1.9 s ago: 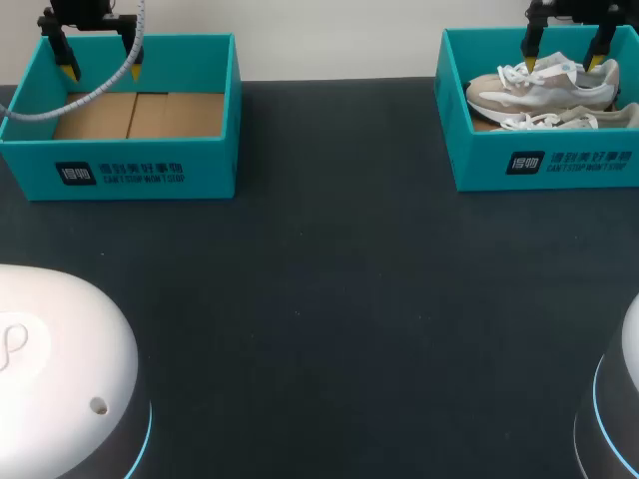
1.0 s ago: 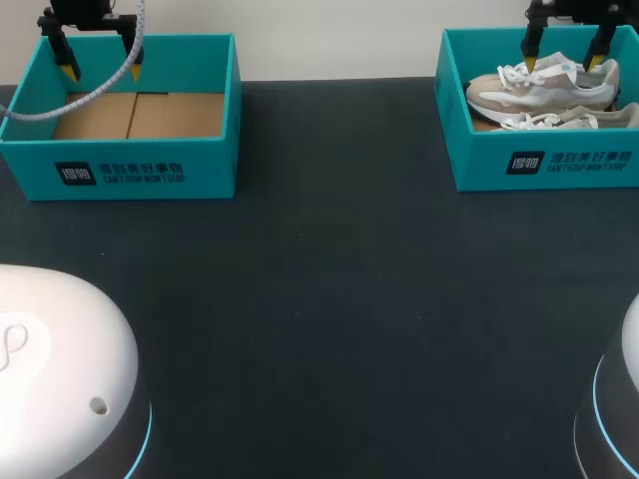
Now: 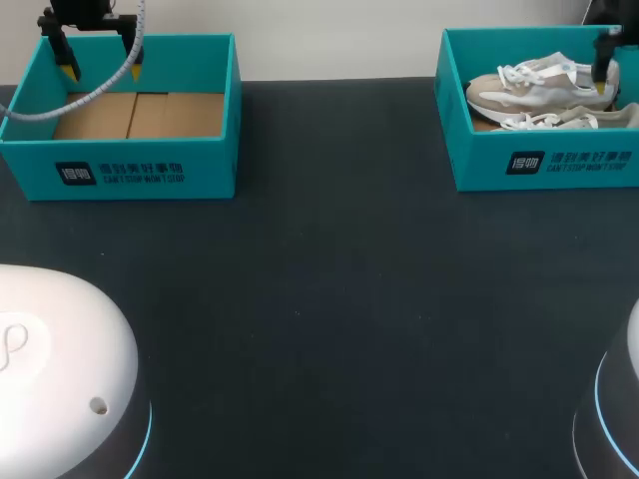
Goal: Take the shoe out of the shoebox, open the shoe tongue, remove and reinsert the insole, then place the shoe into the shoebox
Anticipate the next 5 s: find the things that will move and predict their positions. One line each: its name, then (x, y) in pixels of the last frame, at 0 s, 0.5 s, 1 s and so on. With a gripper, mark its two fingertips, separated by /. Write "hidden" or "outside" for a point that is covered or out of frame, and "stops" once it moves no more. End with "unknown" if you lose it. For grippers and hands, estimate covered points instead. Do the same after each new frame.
white sneaker: (562, 137) (562, 137) (562, 137) (562, 137) (562, 137) (563, 122) (565, 99) (566, 81) (567, 64) (561, 55) (518, 80)
robot's right gripper: (601, 99)/outside (605, 103)/outside (608, 122)/outside (617, 127)/outside (622, 139)/(637, 137) (632, 136)/(637, 135) outside outside outside outside (614, 76)/(622, 74)

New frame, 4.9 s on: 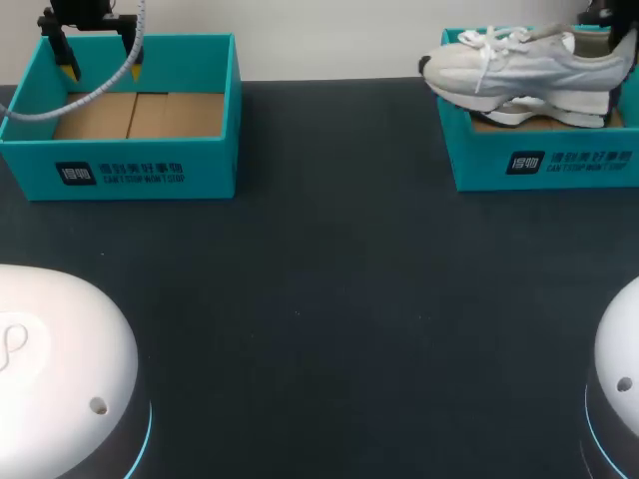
white sneaker: (530, 71) (471, 116) (411, 180) (370, 222) (340, 250) (331, 273) (321, 296) (318, 306) stops
black and blue insole: hidden hidden (389, 213) (371, 229) (341, 255) (332, 277) (323, 298) (319, 307) stops
robot's right gripper: (624, 69)/(631, 67) (572, 109)/(579, 107) (517, 175)/(525, 173) (467, 233)/(475, 231) (449, 242)/(456, 240) (427, 261)/(434, 259) (412, 285)/(418, 283) (410, 296)/(416, 294) (384, 286)/(423, 274) (372, 279)/(417, 245) (382, 286)/(406, 241)

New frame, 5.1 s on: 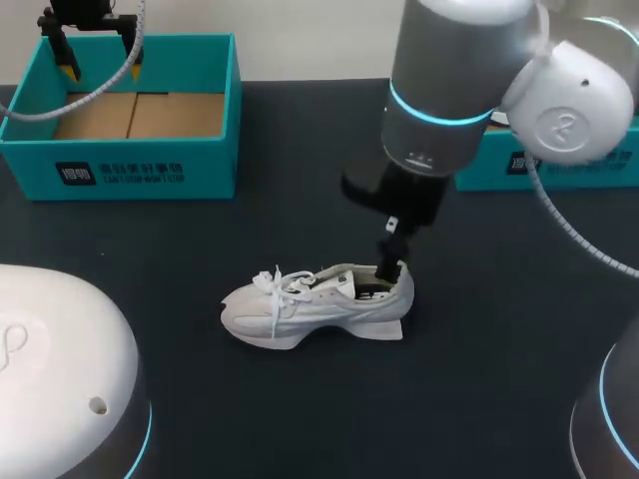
robot's right gripper: (386, 288)/(404, 242) (386, 284)/(397, 239) (417, 284)/(412, 237) (445, 299)/(435, 250) (457, 311)/(447, 263) (465, 319)/(458, 275) (465, 321)/(458, 276) (448, 324)/(444, 279) (417, 326)/(415, 281) (401, 324)/(398, 280) (392, 328)/(390, 284)

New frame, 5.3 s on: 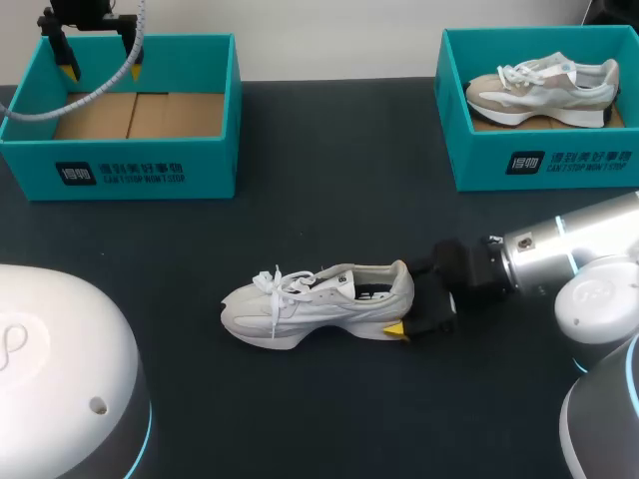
robot's left gripper: (82, 83)/(134, 83) (82, 83)/(134, 83) (86, 87)/(139, 86) (127, 133)/(182, 132) (145, 172)/(203, 164) (150, 180)/(209, 173) (204, 224)/(264, 222) (256, 251)/(315, 251) (301, 262)/(357, 265) (316, 278)/(369, 285) (300, 284)/(352, 292)

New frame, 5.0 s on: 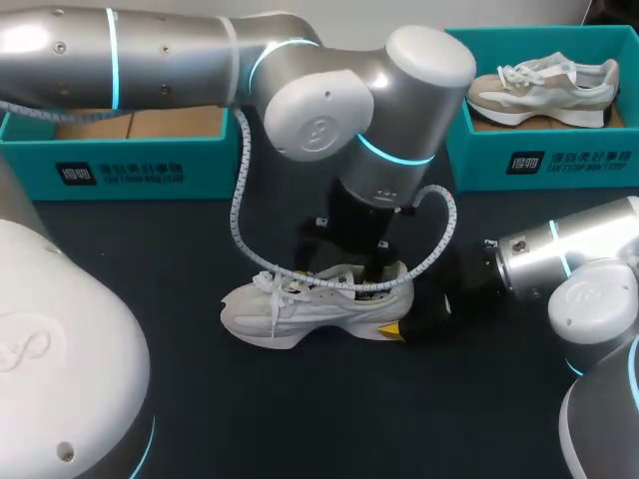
robot's left gripper: (302, 284)/(354, 292) (297, 286)/(340, 292) (304, 284)/(309, 284) (267, 288)/(269, 288) (236, 303)/(252, 302) (221, 293)/(275, 293) (226, 259)/(283, 276) (233, 254)/(272, 284) (299, 241)/(318, 273) (340, 262)/(341, 265) (350, 286)/(350, 287)

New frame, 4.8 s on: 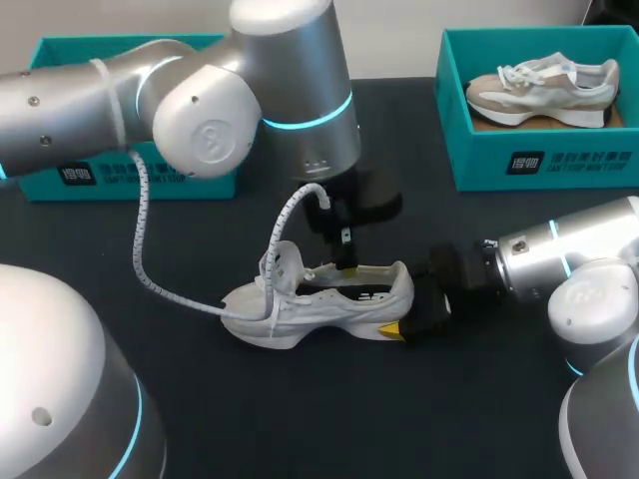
black and blue insole: (319, 308) (319, 308) (319, 308) (319, 308) (320, 306) (320, 303) (321, 300) (323, 288) (332, 279) (338, 286) (338, 286)
robot's left gripper: (350, 276)/(351, 277) (355, 296)/(355, 296) (354, 307)/(354, 308) (356, 312)/(354, 323) (355, 311)/(352, 324) (353, 315)/(353, 317) (341, 304)/(341, 305) (329, 285)/(329, 286) (350, 270)/(350, 271) (365, 265)/(363, 286) (364, 267)/(363, 300)

